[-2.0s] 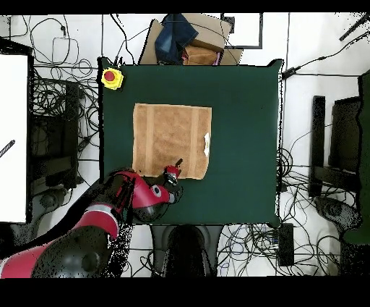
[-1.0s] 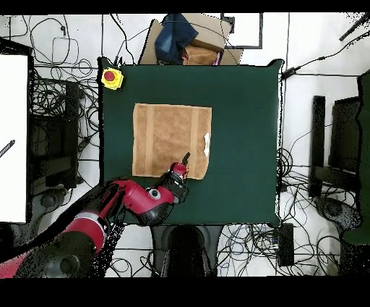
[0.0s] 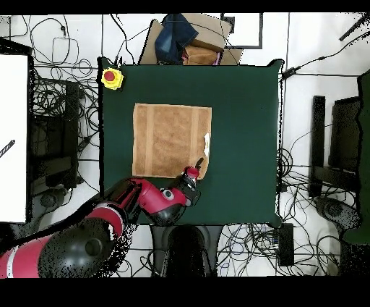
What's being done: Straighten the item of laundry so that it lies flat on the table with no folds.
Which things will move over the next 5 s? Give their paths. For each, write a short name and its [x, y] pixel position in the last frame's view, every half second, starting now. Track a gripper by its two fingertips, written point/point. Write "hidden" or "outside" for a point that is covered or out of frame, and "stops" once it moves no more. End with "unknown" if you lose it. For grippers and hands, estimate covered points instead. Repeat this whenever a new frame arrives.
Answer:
gripper: [200, 167]/[202, 161] [196, 167]/[198, 161] [189, 171]/[192, 164] [187, 179]/[189, 172] [191, 183]/[192, 176] [196, 188]/[197, 181] [194, 186]/[195, 179] [192, 185]/[193, 179] [188, 183]/[189, 176] [188, 181]/[188, 174] [189, 179]/[189, 173]

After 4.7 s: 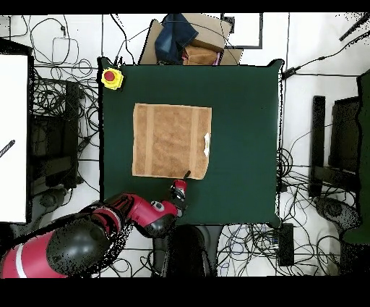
gripper: [188, 180]/[189, 174] [189, 178]/[190, 172] [191, 175]/[191, 169] [192, 174]/[192, 168] [193, 173]/[193, 167] [193, 173]/[193, 167] [194, 173]/[194, 167] [198, 174]/[198, 168] [204, 181]/[204, 175] [206, 185]/[206, 179] [206, 186]/[206, 179]

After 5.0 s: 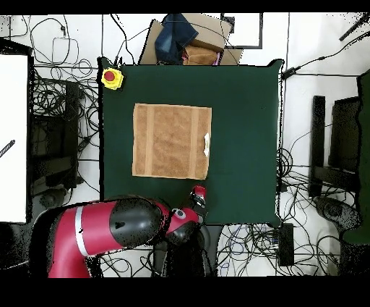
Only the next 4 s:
gripper: [206, 186]/[206, 179] [197, 185]/[199, 179] [185, 202]/[192, 197] [169, 220]/[178, 215] [173, 213]/[182, 208] [176, 209]/[185, 204] [181, 206]/[181, 206] [177, 203]/[177, 203] [166, 202]/[175, 198]

